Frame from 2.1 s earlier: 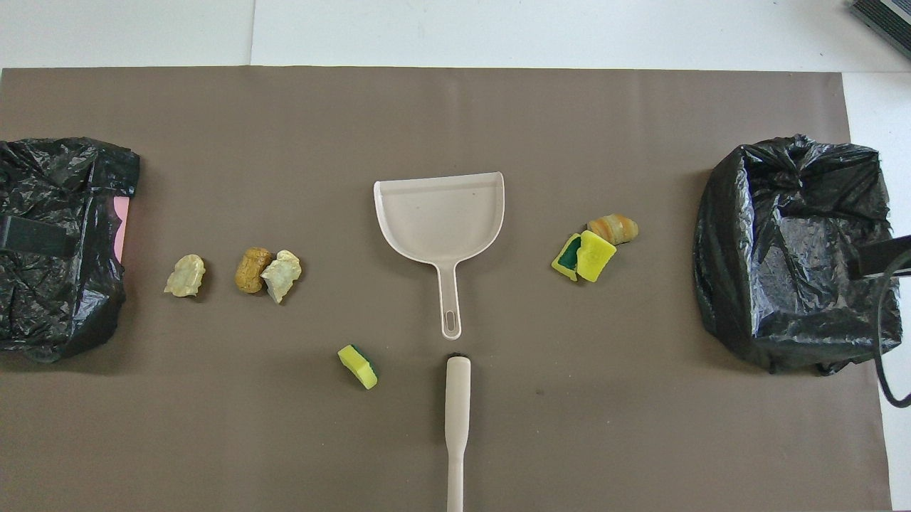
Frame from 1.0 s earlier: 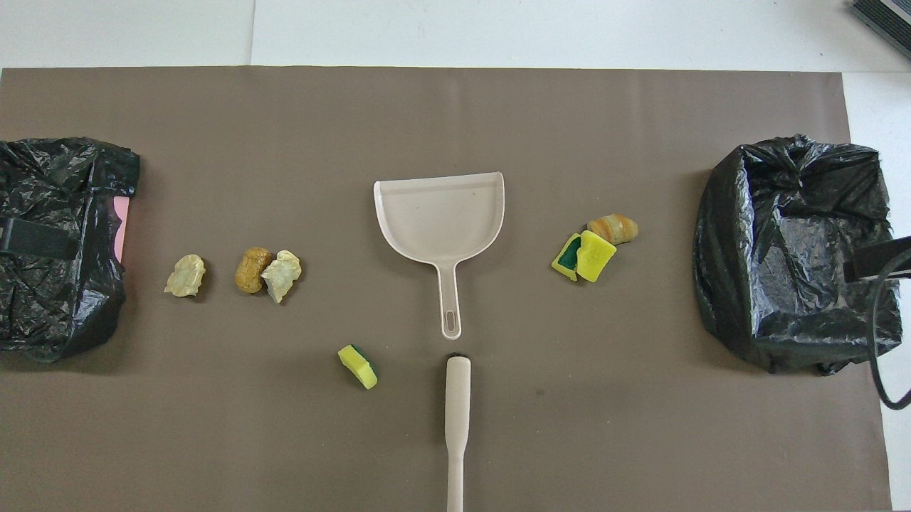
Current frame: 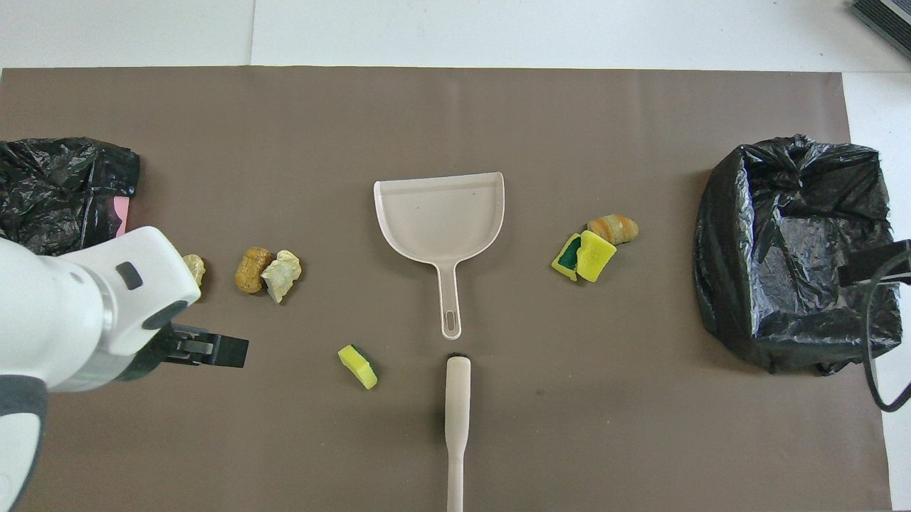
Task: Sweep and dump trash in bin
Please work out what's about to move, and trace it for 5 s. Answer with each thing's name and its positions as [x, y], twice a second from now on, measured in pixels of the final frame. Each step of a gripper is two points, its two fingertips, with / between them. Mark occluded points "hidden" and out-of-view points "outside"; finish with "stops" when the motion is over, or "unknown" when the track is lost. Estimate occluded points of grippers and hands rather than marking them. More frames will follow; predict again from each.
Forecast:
beige dustpan: [441, 230] [441, 230] [441, 230] [441, 230] [441, 230] [441, 230] [441, 230] [442, 231] [441, 233] [431, 232] [421, 249]
beige hand brush: [457, 442] [457, 442] [457, 442] [457, 442] [457, 442] [454, 442] [443, 441] [414, 435] [355, 418] [245, 381] [161, 329]
yellow sponge wedge: [359, 366] [359, 366] [359, 366] [359, 366] [359, 366] [359, 366] [359, 366] [359, 366] [360, 364] [368, 357] [374, 354]
robot's left gripper: [241, 353]/[163, 342] [353, 405]/[283, 397] [457, 472]/[394, 465] [495, 491]/[441, 485] [495, 492]/[441, 486] [478, 491]/[446, 488] [451, 481]/[435, 480] [421, 475]/[405, 474] [366, 465]/[348, 464] [249, 445]/[228, 448] [164, 370]/[145, 376]
robot's right gripper: outside/[844, 276] [851, 252]/[773, 258] [751, 216]/[682, 229] [639, 214]/[576, 220] [541, 230]/[482, 231] [479, 260]/[424, 259] [464, 281]/[411, 283] [466, 294]/[424, 295] [460, 313]/[442, 315] [469, 306]/[449, 312] [498, 303]/[484, 317]

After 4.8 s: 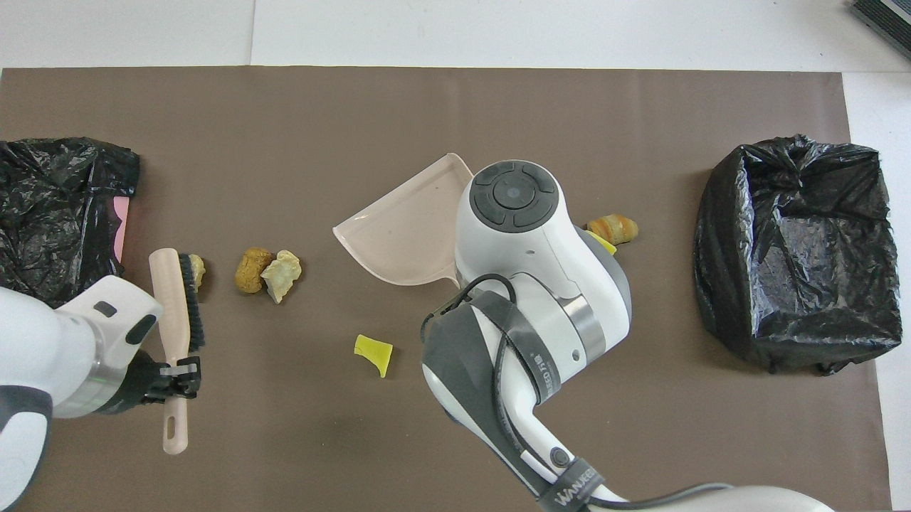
beige dustpan: [420, 233] [425, 275] [457, 327] [466, 339] [462, 342] stops
beige hand brush: [175, 341] [140, 310] [154, 309] [212, 306] [253, 304] [253, 278] [280, 269] [337, 296] [356, 328] [332, 331] [290, 332]
pale croissant piece: [185, 276] [185, 276] [184, 273] [232, 269] [286, 272] [305, 273] [307, 273] [349, 294] [369, 321] [378, 335] [382, 338]
brown bread nugget: [253, 269] [253, 269] [253, 269] [260, 268] [314, 269] [335, 270] [335, 270] [371, 284] [391, 303] [408, 315] [413, 319]
pale croissant piece: [282, 274] [282, 274] [282, 274] [289, 273] [343, 270] [363, 269] [363, 269] [393, 270] [397, 275] stops
yellow sponge wedge: [374, 354] [374, 354] [374, 354] [374, 354] [374, 354] [374, 354] [374, 354] [374, 354] [381, 361] [388, 374] [390, 377]
robot's left gripper: [191, 389]/[172, 395] [152, 353]/[135, 358] [163, 350]/[146, 352] [222, 346]/[205, 348] [294, 351]/[278, 354] [238, 309]/[222, 312] [282, 313]/[267, 312] [348, 332]/[333, 330] [355, 370]/[340, 368] [365, 376]/[349, 377] [298, 378]/[282, 381]
robot's right gripper: [490, 302]/[474, 313] [520, 308]/[510, 326] [549, 335]/[546, 354] [557, 341]/[555, 360] [549, 338]/[548, 357] [543, 335]/[543, 354] stops

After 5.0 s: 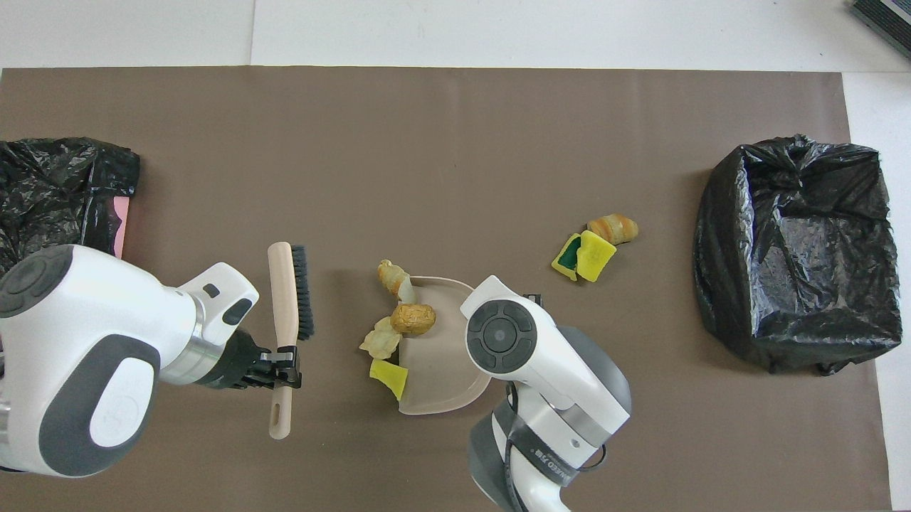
beige dustpan: [457, 346] [457, 343] [457, 343] [457, 343] [457, 342] [460, 339] [467, 317] [521, 282] [621, 255] [765, 240] [877, 249]
beige hand brush: [286, 333] [356, 389] [383, 388] [342, 345] [357, 338] [376, 347] [319, 344] [356, 374] [406, 412] [434, 427] [436, 427]
pale croissant piece: [382, 338] [385, 337] [416, 334] [417, 335] [418, 336] [423, 334] [430, 311] [482, 278] [580, 251] [719, 238] [844, 247]
brown bread nugget: [413, 319] [415, 317] [429, 302] [430, 302] [432, 301] [453, 297] [466, 277] [519, 239] [614, 210] [758, 194] [883, 199]
pale croissant piece: [396, 280] [394, 290] [394, 293] [394, 296] [398, 296] [417, 297] [427, 276] [476, 239] [569, 211] [709, 194] [832, 204]
yellow sponge wedge: [390, 377] [394, 377] [443, 377] [446, 376] [447, 375] [449, 372] [455, 351] [511, 320] [612, 295] [752, 286] [880, 293]
robot's left gripper: [300, 382]/[284, 385] [368, 431]/[353, 432] [403, 435]/[387, 437] [344, 393]/[328, 393] [366, 382]/[351, 381] [384, 390]/[368, 390] [329, 392]/[311, 393] [364, 422]/[346, 422] [418, 452]/[402, 453] [443, 464]/[428, 464] [446, 464]/[431, 464]
robot's right gripper: [538, 332]/[538, 350] [539, 330]/[539, 349] [539, 330]/[539, 348] [539, 330]/[539, 348] [539, 330]/[539, 348] [542, 328]/[542, 346] [552, 312]/[551, 330] [612, 269]/[613, 289] [724, 232]/[727, 253] [876, 225]/[879, 246] outside

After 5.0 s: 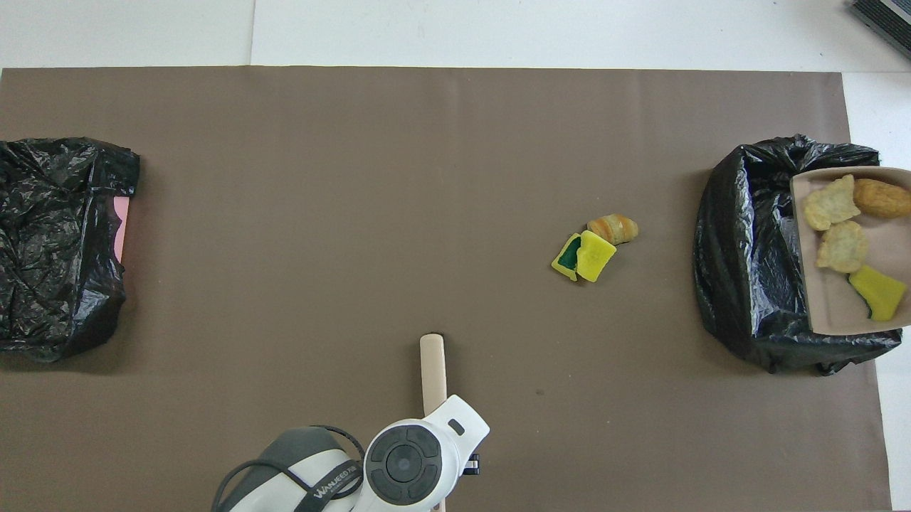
beige dustpan: [875, 249] [902, 255] [895, 246] [898, 237] [902, 232] [898, 231] [831, 234] [709, 214] [604, 188] [527, 185] [469, 228]
pale croissant piece: [843, 246] [859, 258] [793, 265] [767, 269] [763, 270] [763, 270] hidden [763, 270] hidden hidden [763, 270]
brown bread nugget: [883, 198] [892, 210] [862, 204] [815, 209] [801, 210] [801, 196] hidden [801, 191] hidden [801, 191] [801, 191]
pale croissant piece: [831, 203] [839, 221] [778, 231] [766, 235] [766, 236] [766, 236] hidden [766, 236] hidden [766, 236] [766, 236]
yellow sponge wedge: [878, 293] [903, 294] [890, 286] [877, 278] [856, 282] [851, 283] hidden hidden hidden [851, 283] [851, 283]
robot's left gripper: [446, 464]/[431, 464] [463, 457]/[423, 459] [456, 434]/[400, 440] [371, 349]/[314, 365] [275, 318]/[216, 329] [200, 313]/[134, 310] [109, 263]/[30, 259] [98, 245]/[15, 238] [88, 244]/[5, 239] [117, 249]/[35, 240] [119, 216]/[41, 209]
robot's right gripper: outside outside outside outside outside outside outside [820, 207]/[818, 229] [694, 234]/[684, 251] [591, 265]/[574, 276] [488, 310]/[469, 311]

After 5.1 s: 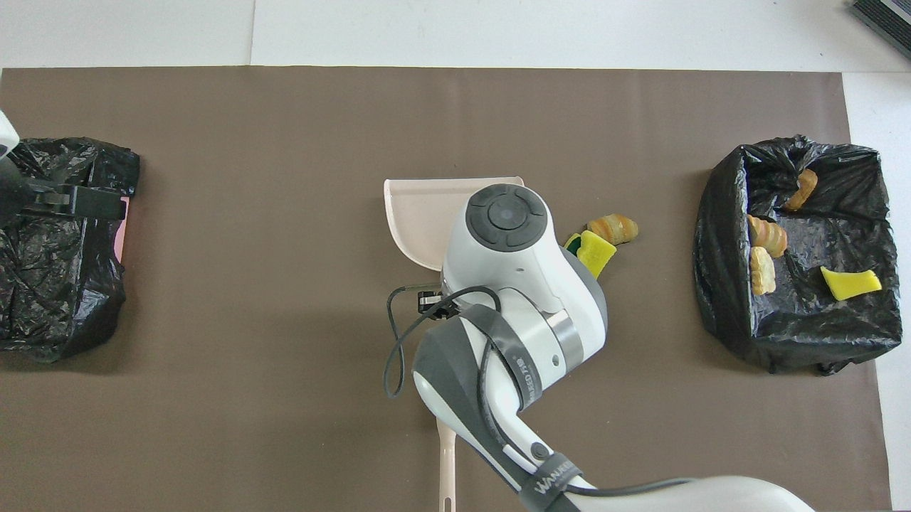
beige hand brush: [448, 427] [448, 427] [448, 427] [448, 427] [448, 427] [448, 427] [450, 427] [477, 422] [542, 387] [614, 327] [651, 295]
robot's left gripper: [118, 207]/[40, 201] [120, 197]/[44, 191] [125, 196]/[51, 190] [175, 181]/[106, 173] [297, 177]/[237, 172] [405, 195]/[349, 195] [450, 270]/[397, 267] [469, 299]/[416, 297] [471, 304]/[418, 302] [463, 317]/[421, 316] [442, 312]/[425, 311]
robot's right gripper: [471, 317]/[452, 318] [451, 312]/[430, 311] [473, 303]/[418, 299] [487, 348]/[425, 346] [473, 420]/[415, 417] [462, 466]/[407, 460] [459, 466]/[422, 460] [470, 461]/[455, 457] [546, 422]/[530, 418] [624, 361]/[606, 359] [671, 316]/[655, 316]

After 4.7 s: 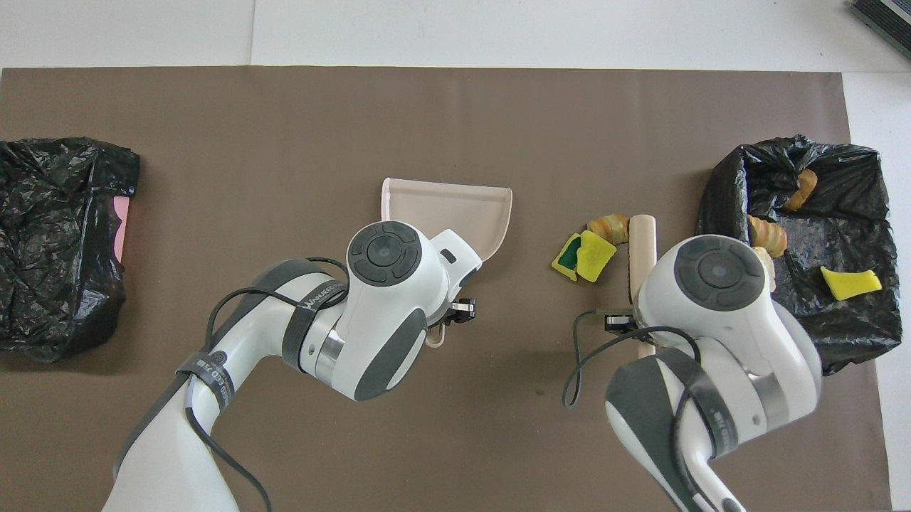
beige dustpan: [446, 238] [441, 221] [409, 226] [412, 245] [414, 262] [412, 264] [409, 261] [396, 240] [323, 206] [208, 176] [83, 186]
beige hand brush: [643, 300] [655, 292] [645, 300] [608, 300] [566, 301] [489, 310] [472, 315] [508, 309] [485, 350] [436, 404] [422, 424]
green-topped sponge piece: [569, 256] [569, 256] [565, 257] [543, 270] [515, 284] [450, 300] [433, 296] [424, 269] [366, 228] [262, 190] [130, 194]
yellow sponge chunk: [594, 255] [593, 255] [589, 255] [564, 265] [532, 274] [454, 272] [423, 270] [408, 248] [341, 212] [228, 179] [93, 184]
striped croissant piece: [613, 229] [613, 229] [608, 228] [572, 234] [530, 240] [453, 247] [413, 250] [387, 233] [314, 201] [200, 174] [70, 177]
robot's left gripper: [448, 317]/[427, 316] [420, 297]/[403, 292] [339, 293]/[327, 279] [321, 298]/[313, 281] [333, 307]/[325, 290] [333, 313]/[325, 297] [337, 317]/[328, 302] [329, 306]/[318, 292] [267, 299]/[250, 287] [152, 279]/[130, 271] [5, 288]/outside
robot's right gripper: [652, 332]/[635, 331] [665, 322]/[649, 321] [651, 330]/[636, 329] [621, 330]/[606, 331] [578, 329]/[564, 330] [503, 340]/[488, 341] [463, 348]/[448, 349] [533, 332]/[516, 333] [501, 372]/[484, 372] [438, 443]/[421, 443] [425, 445]/[406, 445]

